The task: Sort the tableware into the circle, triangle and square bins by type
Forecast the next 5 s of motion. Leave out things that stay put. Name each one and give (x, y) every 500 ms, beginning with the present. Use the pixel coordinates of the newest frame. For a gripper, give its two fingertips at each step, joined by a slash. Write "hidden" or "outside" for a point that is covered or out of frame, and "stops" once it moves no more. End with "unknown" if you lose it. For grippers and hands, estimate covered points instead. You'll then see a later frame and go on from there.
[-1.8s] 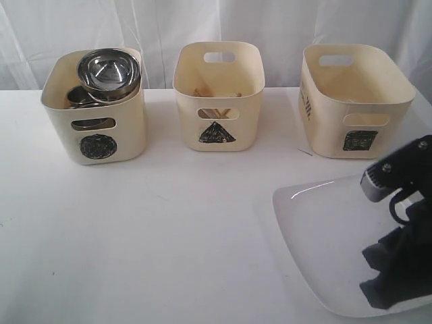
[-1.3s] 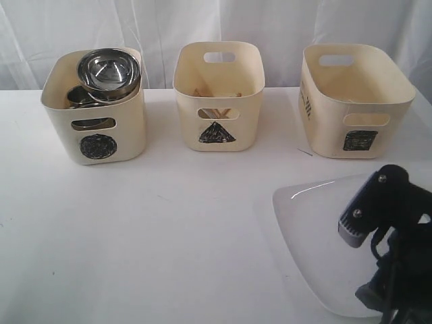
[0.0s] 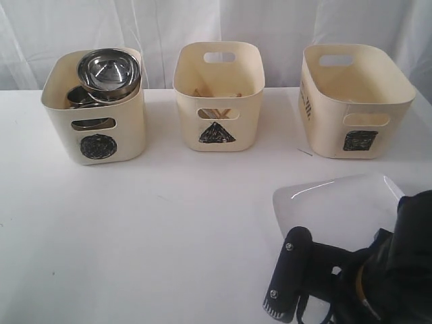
white square plate: (362, 240) (362, 240) (362, 240) (362, 240) (362, 241) (360, 240) (347, 226) (341, 183) (341, 120) (354, 72) (370, 43)
robot's right gripper: outside/(353, 308) outside/(354, 306) outside/(355, 306) outside/(348, 304) outside/(344, 298) (319, 323)/(323, 311) (272, 240)/(275, 236) (296, 183)/(301, 179) (306, 106)/(311, 102) (324, 52)/(329, 48) (339, 15)/(344, 10)

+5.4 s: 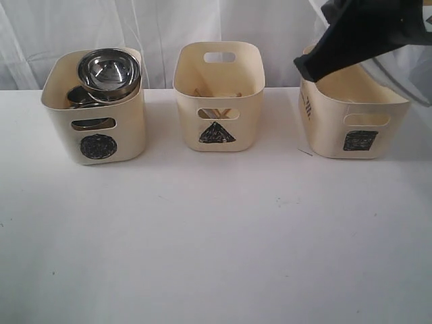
white square plate: (367, 34) (360, 29) (351, 41) (343, 54) (337, 66) (335, 78) (334, 85) stops
robot's right gripper: (327, 5)/(332, 1) outside (310, 20)/(313, 18) (303, 32)/(306, 30) (297, 42)/(300, 40) (293, 47)/(299, 42) (299, 18)/(311, 10) (330, 22)/(346, 17) outside outside outside

